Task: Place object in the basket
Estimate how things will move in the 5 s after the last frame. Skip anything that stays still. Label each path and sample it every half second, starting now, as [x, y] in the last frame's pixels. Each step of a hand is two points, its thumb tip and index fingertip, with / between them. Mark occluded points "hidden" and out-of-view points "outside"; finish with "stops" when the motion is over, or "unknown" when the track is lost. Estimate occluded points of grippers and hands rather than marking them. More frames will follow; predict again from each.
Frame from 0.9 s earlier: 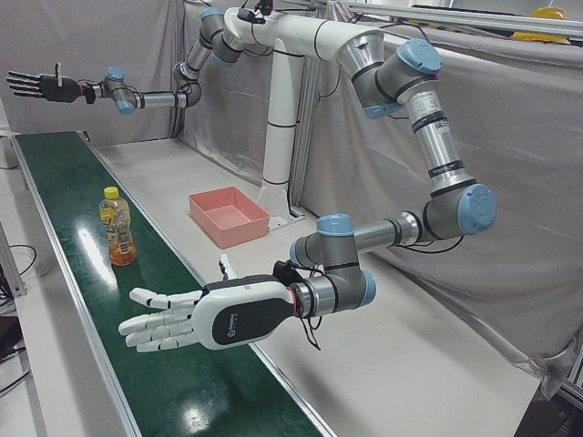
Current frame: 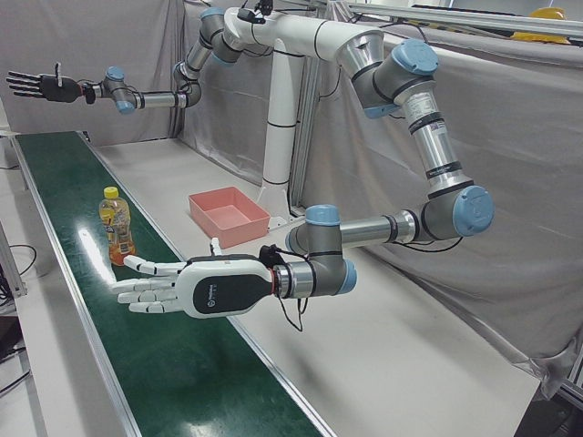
yellow-capped drink bottle: [118, 228] [118, 228] [118, 228] [118, 228] [118, 227] [119, 225] [127, 218] [145, 196] [174, 178] [201, 176] [214, 185]
right robot hand: [215, 239]/[125, 260] [197, 230]/[113, 250] [179, 222]/[101, 240] [161, 214]/[88, 230] [149, 204]/[80, 222] [138, 198]/[79, 214] [139, 198]/[104, 202] [157, 178]/[125, 180] [185, 163]/[158, 165] [210, 162]/[184, 166] [223, 170]/[193, 177]

